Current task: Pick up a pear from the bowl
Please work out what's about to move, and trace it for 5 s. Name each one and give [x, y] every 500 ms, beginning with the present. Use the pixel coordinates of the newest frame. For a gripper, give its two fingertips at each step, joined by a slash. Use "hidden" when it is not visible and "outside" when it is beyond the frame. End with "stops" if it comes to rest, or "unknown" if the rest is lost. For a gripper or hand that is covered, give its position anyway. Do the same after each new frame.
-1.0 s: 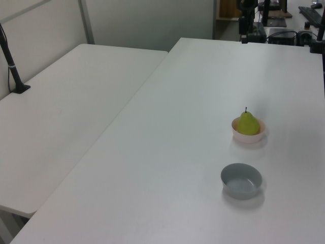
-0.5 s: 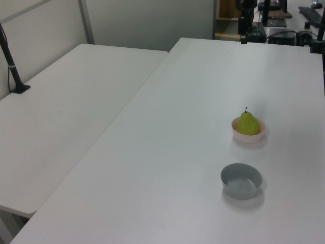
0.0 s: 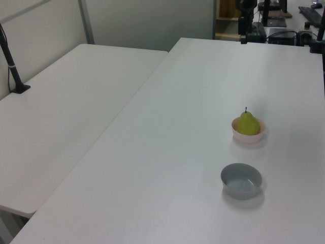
green pear: [248, 125] [248, 125] [248, 125] [248, 125] [248, 125] [248, 125] [248, 125] [250, 126] [250, 126] [253, 116] [250, 104]
gripper: [249, 33]/[245, 44] [244, 38]/[240, 49] [235, 51]/[237, 63] [240, 73]/[246, 85] [241, 100]/[249, 113] [242, 112]/[250, 126] [244, 118]/[252, 131] [245, 121]/[251, 130] [245, 121]/[251, 130] [248, 112]/[255, 121] [245, 99]/[251, 108]

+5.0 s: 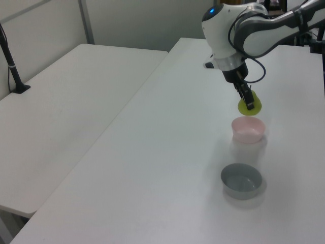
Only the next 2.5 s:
green pear: [250, 104] [241, 75] [234, 82] [230, 90] [227, 95] [226, 95]
gripper: [245, 99]/[251, 108] [238, 70]/[240, 78] [235, 70]/[235, 78] [228, 87]/[228, 95] [227, 87]/[226, 98] [223, 69]/[222, 82]

